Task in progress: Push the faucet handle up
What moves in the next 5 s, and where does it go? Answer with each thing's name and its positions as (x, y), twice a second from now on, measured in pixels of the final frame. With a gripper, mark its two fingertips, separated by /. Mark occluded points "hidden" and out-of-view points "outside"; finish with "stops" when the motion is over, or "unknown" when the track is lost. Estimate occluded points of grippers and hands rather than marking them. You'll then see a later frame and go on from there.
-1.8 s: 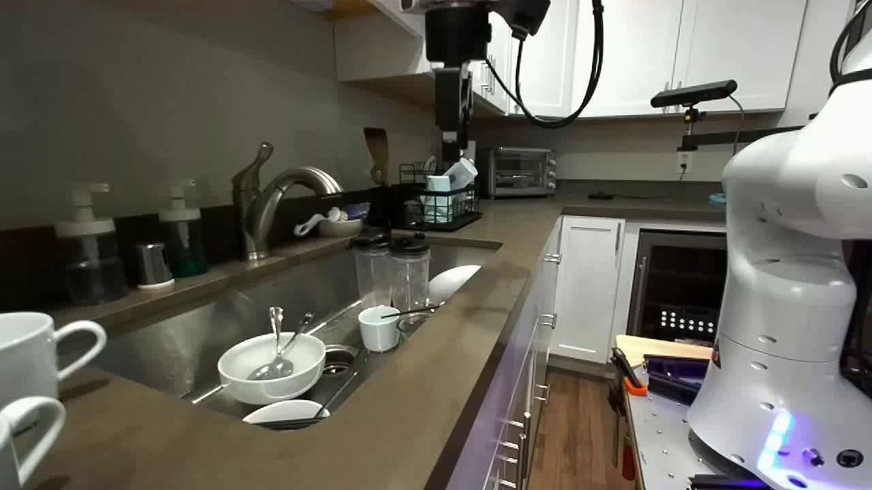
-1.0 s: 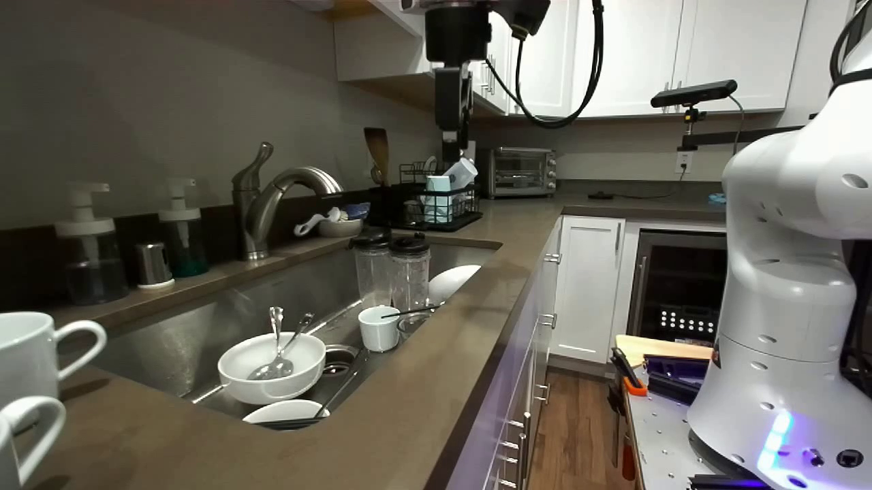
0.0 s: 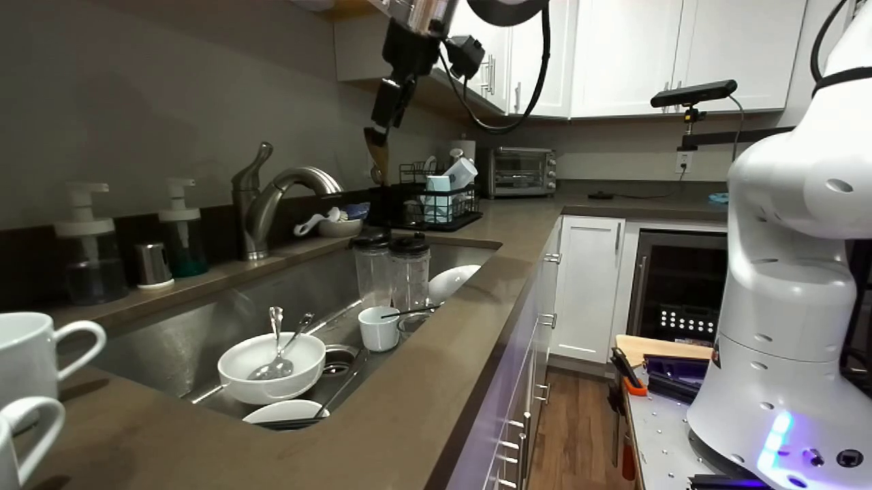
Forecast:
gripper: (393, 127)/(378, 145) (359, 114)/(338, 126) (322, 131)/(300, 140) (304, 139)/(290, 145) (286, 146)/(278, 150) (279, 153)/(279, 153) (277, 156)/(276, 157) (281, 160)/(280, 161) (278, 155)/(277, 155) (277, 155)/(276, 155) (271, 152)/(270, 153)

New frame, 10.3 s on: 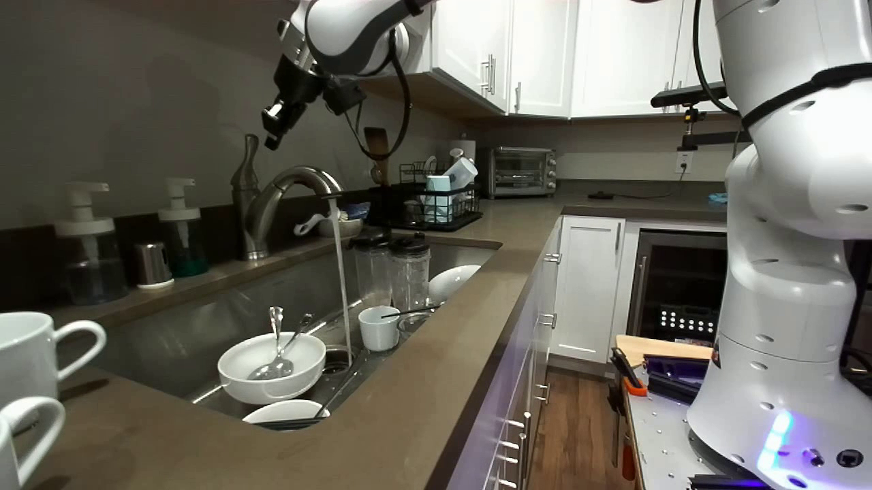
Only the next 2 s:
gripper: (271, 147)/(270, 148) (287, 160)/(286, 161) (313, 170)/(312, 170) (343, 174)/(342, 175) (363, 182)/(362, 183)

